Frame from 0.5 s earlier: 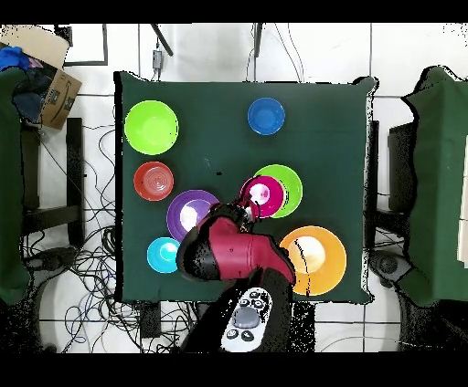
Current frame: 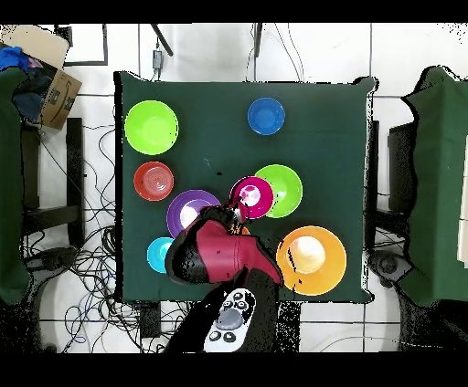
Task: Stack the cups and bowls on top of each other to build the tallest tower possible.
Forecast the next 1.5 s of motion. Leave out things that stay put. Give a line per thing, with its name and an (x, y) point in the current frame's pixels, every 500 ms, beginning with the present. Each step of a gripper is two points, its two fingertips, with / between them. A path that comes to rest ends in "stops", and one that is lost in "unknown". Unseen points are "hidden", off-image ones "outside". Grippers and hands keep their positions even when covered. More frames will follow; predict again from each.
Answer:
magenta bowl: (252, 197) (247, 197) (248, 205) (244, 208)
gripper: (236, 196)/(236, 196) (231, 197)/(231, 197) (233, 205)/(233, 205) (228, 209)/(228, 209)

